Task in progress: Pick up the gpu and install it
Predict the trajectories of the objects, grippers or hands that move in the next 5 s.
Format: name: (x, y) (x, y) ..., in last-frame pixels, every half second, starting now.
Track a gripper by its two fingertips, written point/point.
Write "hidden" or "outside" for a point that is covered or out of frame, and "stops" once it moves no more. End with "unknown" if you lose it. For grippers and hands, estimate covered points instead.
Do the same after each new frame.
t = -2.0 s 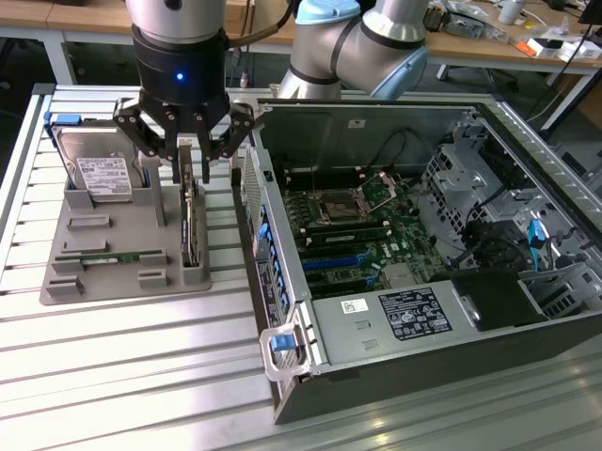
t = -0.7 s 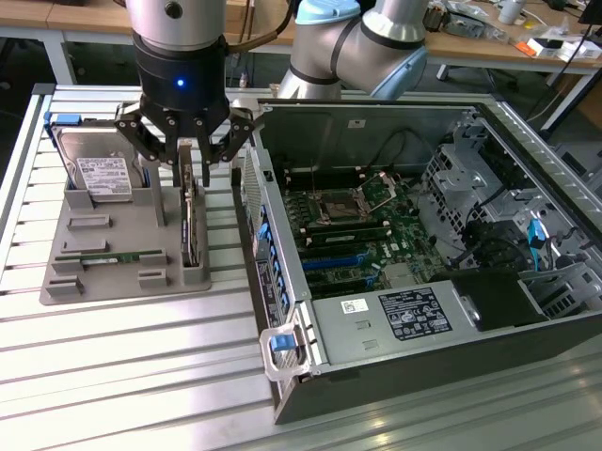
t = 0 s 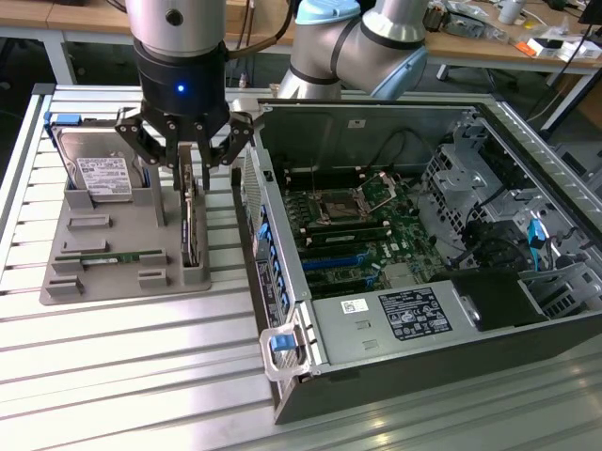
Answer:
gripper: (206, 188)/(182, 188) (207, 190)/(182, 190) (207, 192)/(182, 192) (207, 193)/(182, 194) (207, 195)/(182, 196) (207, 197)/(183, 197) (207, 199)/(183, 199) (207, 200)/(183, 201) stops

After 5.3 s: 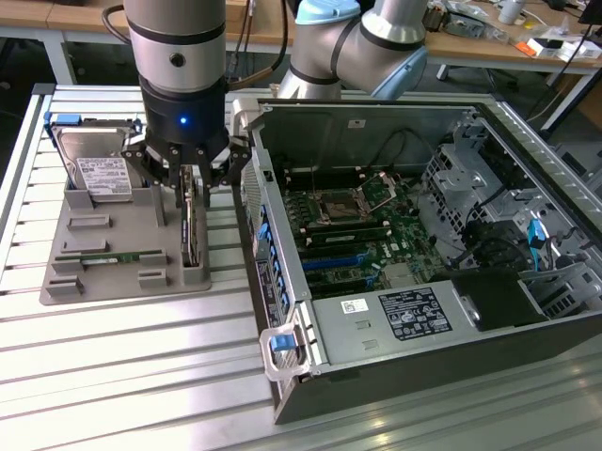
gripper: (207, 206)/(183, 206) (207, 207)/(184, 208) (207, 208)/(184, 209) (207, 210)/(184, 211) (207, 212)/(184, 213) (207, 214)/(184, 214) (207, 215)/(184, 215) (209, 215)/(186, 216) (210, 217)/(187, 218) (205, 221)/(182, 221) (203, 224)/(180, 224)

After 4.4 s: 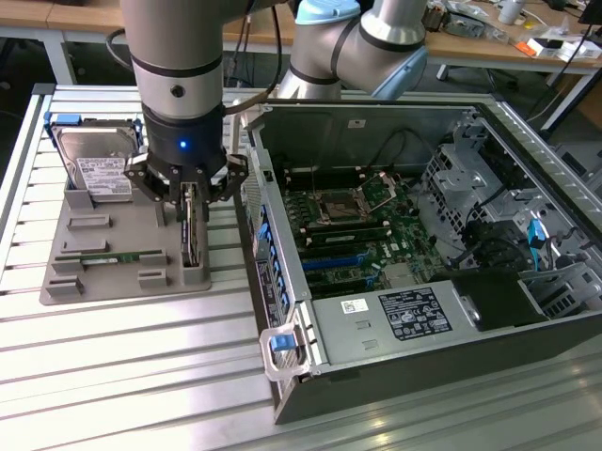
gripper: (205, 220)/(182, 221) (203, 223)/(180, 224) (203, 226)/(180, 227) (203, 229)/(181, 230) (203, 231)/(181, 232) (203, 233)/(181, 234) (201, 233)/(184, 234) (199, 233)/(186, 234) (199, 233)/(186, 234) (198, 229)/(185, 230) (198, 225)/(185, 226)

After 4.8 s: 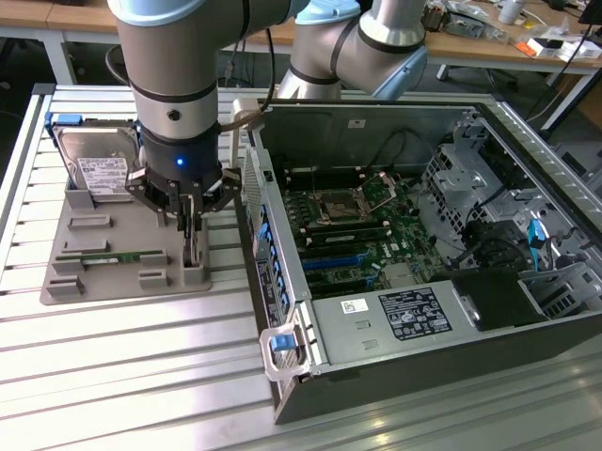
graphics card: (190, 213) (190, 211) (189, 208) (189, 206) (189, 203) stops
green RAM stick: (110, 258) (110, 257) (111, 256) (111, 254) (110, 252) stops
gripper: (198, 227)/(185, 227) (198, 224)/(185, 224) (197, 219)/(185, 220) (197, 214)/(184, 215) (197, 210)/(184, 210) stops

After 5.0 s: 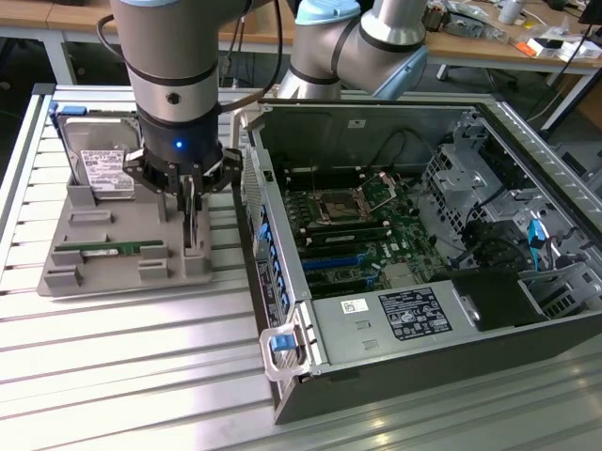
gripper: (196, 206)/(183, 206) (195, 209)/(182, 210) (193, 212)/(180, 213) stops

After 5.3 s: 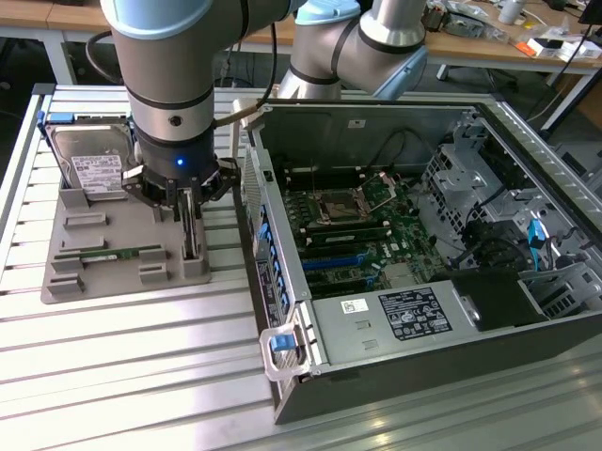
gripper: (194, 215)/(175, 217) (194, 214)/(175, 216) (192, 213)/(177, 214) (185, 214)/(183, 214) (186, 224)/(184, 224) (187, 216)/(185, 216) (186, 207)/(184, 207) (192, 206)/(178, 208) (196, 209)/(174, 212) (196, 213)/(175, 215) (192, 214)/(179, 215)

